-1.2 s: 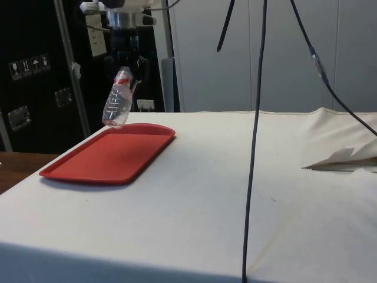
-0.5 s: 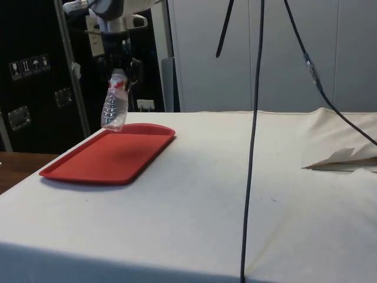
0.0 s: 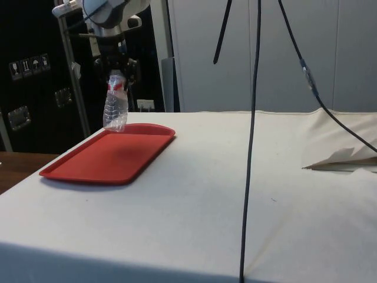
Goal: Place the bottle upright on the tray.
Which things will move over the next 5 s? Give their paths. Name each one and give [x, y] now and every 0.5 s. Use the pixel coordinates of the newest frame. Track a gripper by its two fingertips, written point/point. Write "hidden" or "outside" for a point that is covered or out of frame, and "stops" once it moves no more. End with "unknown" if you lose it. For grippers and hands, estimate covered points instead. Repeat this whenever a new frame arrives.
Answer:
clear plastic bottle: [116, 100] [119, 99] [120, 98] [115, 100] [113, 104] [112, 107] [112, 106] [108, 107] [108, 114] stops
black robot gripper: [107, 84]/[127, 87] [109, 85]/[129, 87] [109, 87]/[128, 86] [103, 90]/[123, 89] [101, 95]/[121, 92] [99, 98]/[118, 95] [98, 97]/[118, 94] [95, 98]/[114, 95] [94, 106]/[113, 103] stops

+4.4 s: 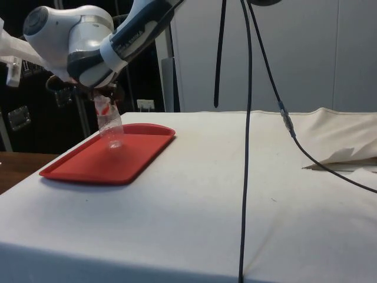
black robot gripper: [94, 106]/[113, 103] [93, 107]/[115, 103] [92, 108]/[117, 104] [90, 107]/[118, 104] [88, 105]/[119, 102] [83, 102]/[117, 99] [76, 95]/[111, 92] [70, 86]/[105, 83] [66, 74]/[101, 71] [62, 64]/[98, 61] [60, 48]/[97, 47]

